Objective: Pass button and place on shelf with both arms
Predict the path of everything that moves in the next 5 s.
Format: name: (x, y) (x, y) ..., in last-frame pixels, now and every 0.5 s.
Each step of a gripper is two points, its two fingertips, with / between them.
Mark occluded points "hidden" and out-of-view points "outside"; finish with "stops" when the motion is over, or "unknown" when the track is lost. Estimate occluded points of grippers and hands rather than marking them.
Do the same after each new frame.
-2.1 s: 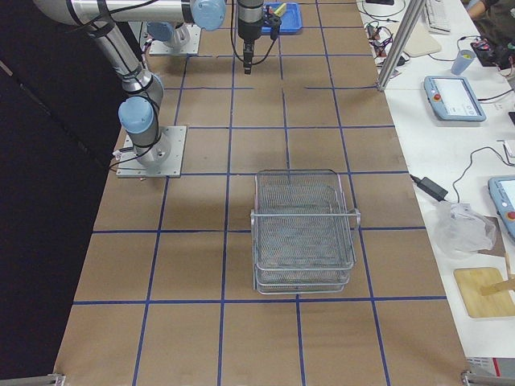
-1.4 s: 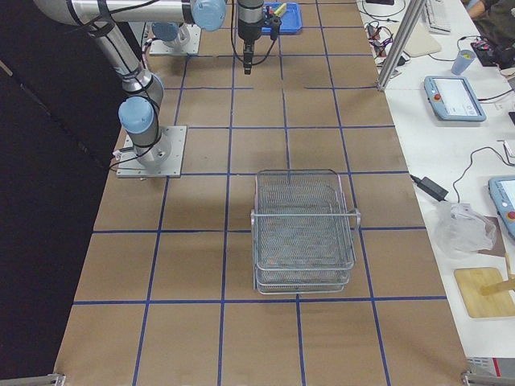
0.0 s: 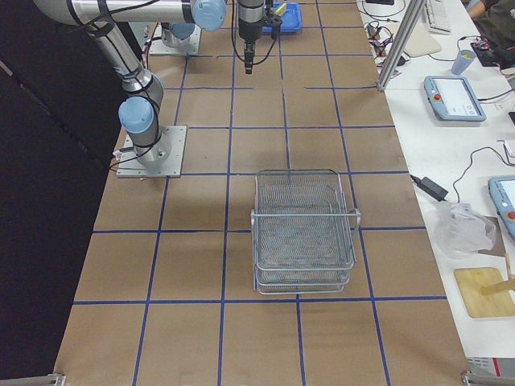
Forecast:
black robot gripper: (249, 74)/(249, 70) (249, 74)/(249, 70) (249, 74)/(249, 70) (250, 72)/(250, 68) (251, 68)/(253, 64) (261, 65)/(265, 61) (273, 62)/(279, 58) (275, 58)/(280, 53) (277, 53)/(281, 48) (278, 48)/(282, 43) (278, 43)/(282, 38)

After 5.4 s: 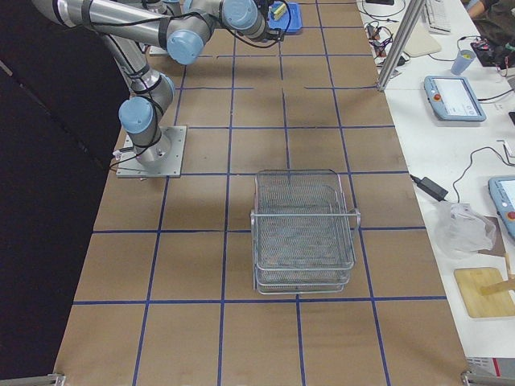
red-capped push button: hidden hidden hidden hidden hidden hidden hidden hidden (293, 123) (294, 159) (290, 175)
black robot gripper: (278, 39)/(282, 35) (277, 39)/(280, 34) (276, 38)/(279, 33) (276, 38)/(279, 34) (278, 44)/(281, 39) (279, 50)/(283, 44) (282, 64)/(286, 57) (285, 104)/(290, 98) (289, 145)/(294, 139) (285, 177)/(289, 171) (278, 191)/(281, 185)

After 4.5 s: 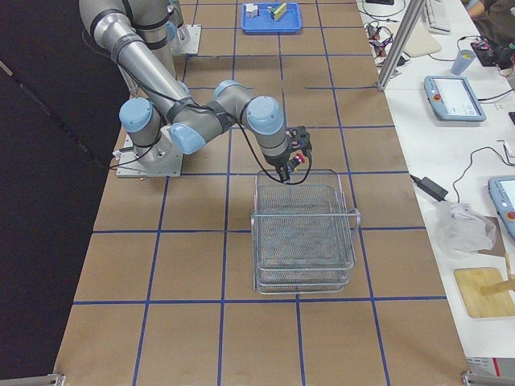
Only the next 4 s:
red-capped push button: (295, 162) (290, 176) (289, 186) stops
black robot gripper: (285, 180)/(288, 174) (278, 192)/(281, 186) (275, 200)/(277, 193) (274, 179)/(275, 173) (272, 136)/(272, 130) (262, 91)/(262, 86) (254, 74)/(255, 70) (247, 66)/(248, 62) (246, 68)/(247, 64)

